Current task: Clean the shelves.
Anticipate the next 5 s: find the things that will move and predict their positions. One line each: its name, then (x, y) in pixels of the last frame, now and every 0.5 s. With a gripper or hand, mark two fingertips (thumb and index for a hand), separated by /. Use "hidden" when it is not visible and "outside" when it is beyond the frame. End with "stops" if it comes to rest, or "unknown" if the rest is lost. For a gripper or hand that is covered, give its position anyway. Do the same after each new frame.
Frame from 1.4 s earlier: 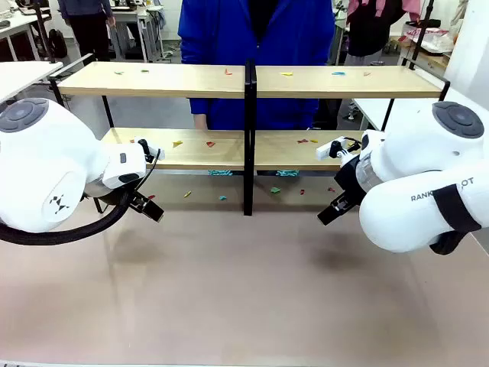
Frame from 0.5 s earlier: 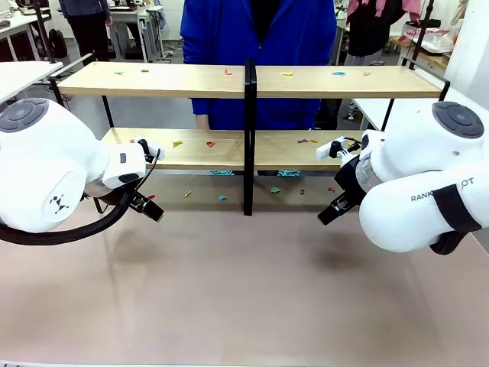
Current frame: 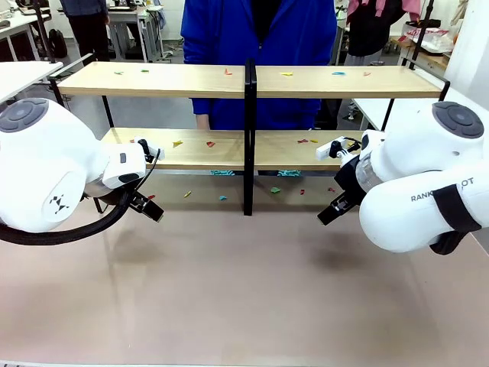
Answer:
turquoise microfiber duster: (289, 164) (286, 161) (283, 157) (280, 153) (249, 76) (269, 15) (294, 0) (307, 0) (327, 3) (333, 23) (328, 30)
hand on the right: outside outside outside (296, 130)/(298, 140) (276, 74)/(278, 82) (263, 14)/(266, 21) outside (315, 0)/(307, 0) (306, 6)/(296, 9) (303, 20)/(294, 22) (301, 22)/(292, 24)
robot's left gripper: (159, 221)/(133, 204) (163, 214)/(138, 197) (84, 125)/(60, 104) outside outside outside outside outside outside outside outside
robot's right gripper: (346, 201)/(321, 219) (351, 200)/(326, 219) (451, 137)/(423, 154) outside outside outside outside/(484, 55) outside/(479, 46) outside/(461, 70) outside/(458, 73) outside/(458, 73)

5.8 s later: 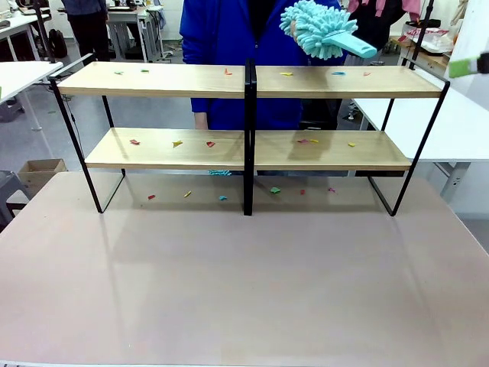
turquoise microfiber duster: (327, 32) (324, 32) (322, 31) (320, 30) (319, 29) (319, 30) (317, 28) (347, 20) (447, 15) (483, 11) (485, 14)
turquoise microfiber duster: (218, 162) (218, 162) (218, 162) (218, 162) (218, 162) (219, 162) (222, 162) (239, 163) (246, 166) (257, 161) (272, 154)
hand on the left: (209, 142)/(205, 151) (209, 143)/(205, 152) (209, 143)/(205, 152) (209, 143)/(205, 152) (210, 143)/(205, 152) (211, 143)/(206, 152) (213, 144)/(209, 153) (231, 147)/(227, 156) (232, 164)/(227, 174) (237, 156)/(232, 165) (248, 135)/(244, 143)
hand on the right: (301, 22)/(292, 24) (300, 22)/(291, 24) (299, 22)/(290, 24) (298, 20)/(289, 23) (298, 20)/(288, 22) (295, 25)/(285, 27) (288, 37)/(276, 37) (312, 138)/(309, 148) (288, 165)/(283, 174) (287, 157)/(283, 166) (294, 139)/(291, 149)
robot's right gripper: (478, 63)/(452, 65) (377, 47)/(355, 16) (352, 58)/(334, 19) (332, 60)/(317, 18) (326, 45)/(323, 38) (325, 50)/(320, 37) (324, 48)/(322, 43) (364, 39)/(362, 33) outside outside outside

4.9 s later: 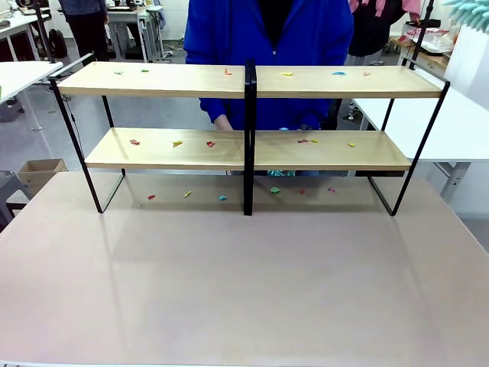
turquoise microfiber duster: (485, 14) (485, 15) (485, 9) (445, 95) (386, 164) (325, 176) (259, 164) (254, 163) (241, 158) (228, 152) (215, 150)
turquoise microfiber duster: (271, 155) (274, 148) (270, 100) (261, 103) (259, 124) (262, 144) (273, 156) (293, 158) (310, 158) (326, 157) (343, 157)
small red paper scrap: (303, 192) (303, 192) (303, 192) hidden hidden hidden (304, 192) (311, 192) (329, 192) (347, 192) (358, 192)
magenta paper scrap: (332, 190) (332, 190) (332, 190) hidden hidden hidden (332, 190) (334, 190) (343, 190) (353, 190) (359, 190)
hand on the left: (244, 138)/(240, 146) (260, 122)/(260, 132) (252, 63)/(248, 72) (253, 58)/(247, 68) (259, 79)/(253, 89) (264, 106)/(259, 114) (275, 118)/(268, 124) (288, 115)/(280, 124) outside outside outside
hand on the right: (290, 141)/(287, 151) (306, 134)/(306, 145) (325, 135)/(326, 146) outside outside outside outside outside outside outside outside
robot's right gripper: outside outside outside outside outside (385, 201)/(382, 203) (291, 185)/(285, 187) (276, 175)/(270, 177) (244, 174)/(237, 175) (241, 181)/(235, 182) (235, 180)/(230, 180)

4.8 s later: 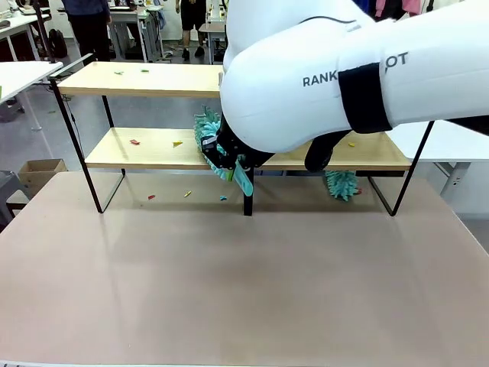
turquoise microfiber duster: (220, 149) (208, 151) (185, 149) (151, 143) (129, 148) (115, 152) (116, 150) (171, 149) (277, 143) (322, 63) (322, 51)
turquoise microfiber duster: (336, 157) (354, 157) (358, 156) (334, 151) (290, 150) (246, 157) (230, 161) (228, 161) (230, 161) (253, 152) (279, 91)
pink paper scrap: (134, 142) (134, 142) (134, 142) (122, 144) (97, 175) (84, 219) stops
yellow paper scrap: (177, 143) (175, 143) (173, 144) hidden (111, 148) hidden (76, 207) stops
small red paper scrap: (358, 192) hidden hidden (405, 197) stops
magenta paper scrap: (359, 190) hidden hidden (398, 193) stops
hand on the left: outside outside outside (312, 121)/(305, 128) (268, 125)/(262, 131) (239, 128)/(235, 137) outside outside outside (244, 120)/(239, 130) outside
hand on the right: outside outside outside outside (335, 138)/(335, 148) outside outside (309, 167)/(314, 175) outside (324, 138)/(324, 149) (329, 138)/(329, 148)
robot's right gripper: (235, 178)/(229, 178) (228, 183)/(222, 183) (198, 178)/(192, 178) (163, 171)/(157, 171) (147, 172)/(141, 172) (139, 179)/(133, 179) (135, 168)/(129, 167) (184, 173)/(178, 173) (331, 176)/(328, 175) (370, 84)/(369, 81) (366, 89)/(365, 87)

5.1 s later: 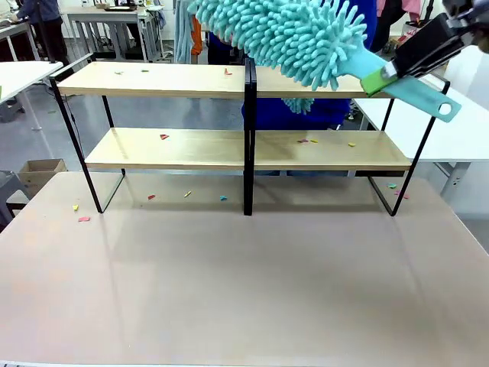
turquoise microfiber duster: (320, 53) (252, 123) (215, 175) (200, 168) (201, 156) (212, 150) (195, 143) (150, 145) (126, 144) (146, 143) (186, 143)
turquoise microfiber duster: (284, 76) (264, 79) (283, 108) (317, 113) (346, 119) (367, 120) (357, 108) (305, 118) (254, 156) (236, 160) (233, 161)
red paper scrap: (164, 137) (164, 137) (164, 137) (164, 137) hidden (164, 137) (159, 137) (139, 139) hidden (99, 152) (99, 152)
pink paper scrap: (303, 141) (303, 141) hidden (322, 139) hidden hidden (410, 199) stops
yellow paper scrap: (314, 141) (314, 141) hidden hidden hidden hidden (393, 192) stops
small yellow paper scrap: (351, 144) (351, 144) (351, 144) (353, 144) (355, 145) hidden (397, 200) stops
hand on the left: outside (258, 45)/(250, 52) (276, 65)/(267, 72) outside outside outside outside outside (239, 134)/(234, 143) (228, 141)/(223, 149) outside
hand on the right: (330, 138)/(331, 148) outside outside outside outside outside outside outside outside outside (311, 169)/(316, 176)
robot's right gripper: (366, 90)/(365, 88) (287, 172)/(283, 171) (263, 195)/(258, 196) (227, 186)/(222, 187) (226, 173)/(220, 173) (232, 176)/(227, 176) (211, 168)/(206, 168) (156, 173)/(151, 172) (138, 170)/(132, 169) (175, 171)/(169, 170) (200, 175)/(195, 175)

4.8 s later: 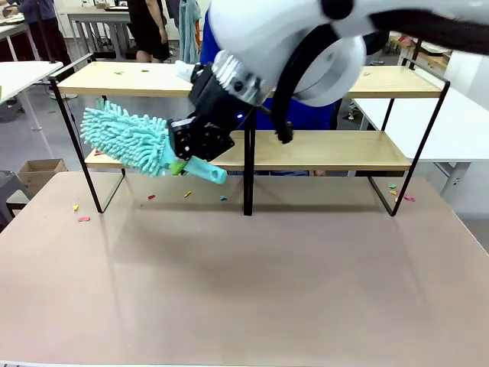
turquoise microfiber duster: (151, 146) (238, 137) (299, 82) (309, 49) (260, 67) (186, 95) (192, 166) (194, 218) (186, 190) (167, 150) (155, 139)
turquoise microfiber duster: (233, 161) (232, 161) (255, 154) (300, 73) (300, 30) (264, 41) (298, 44) (333, 48) (374, 54) (385, 56) (353, 32)
yellow paper scrap: hidden (287, 73) (287, 73) hidden hidden (287, 73) hidden hidden (392, 80) hidden (390, 162)
blue paper scrap: hidden (338, 73) (338, 73) hidden hidden hidden hidden hidden hidden hidden (416, 187)
orange paper scrap: (367, 73) hidden hidden hidden hidden hidden hidden hidden hidden hidden (413, 184)
hand on the left: outside outside (245, 112)/(242, 121) outside outside (269, 11)/(254, 31) (290, 15)/(279, 34) (307, 18)/(300, 36) outside outside (321, 10)/(313, 18)
hand on the right: (311, 169)/(316, 176) outside (321, 138)/(322, 149) (323, 138)/(324, 149) outside outside outside outside outside outside outside
robot's right gripper: (178, 173)/(173, 172) (270, 185)/(266, 185) (337, 104)/(335, 103) (342, 87)/(341, 86) (335, 95)/(333, 93) (262, 153)/(260, 154) (282, 252)/(280, 256) (233, 227)/(228, 229) (218, 205)/(212, 206) (190, 157)/(184, 157) (184, 165)/(179, 166)

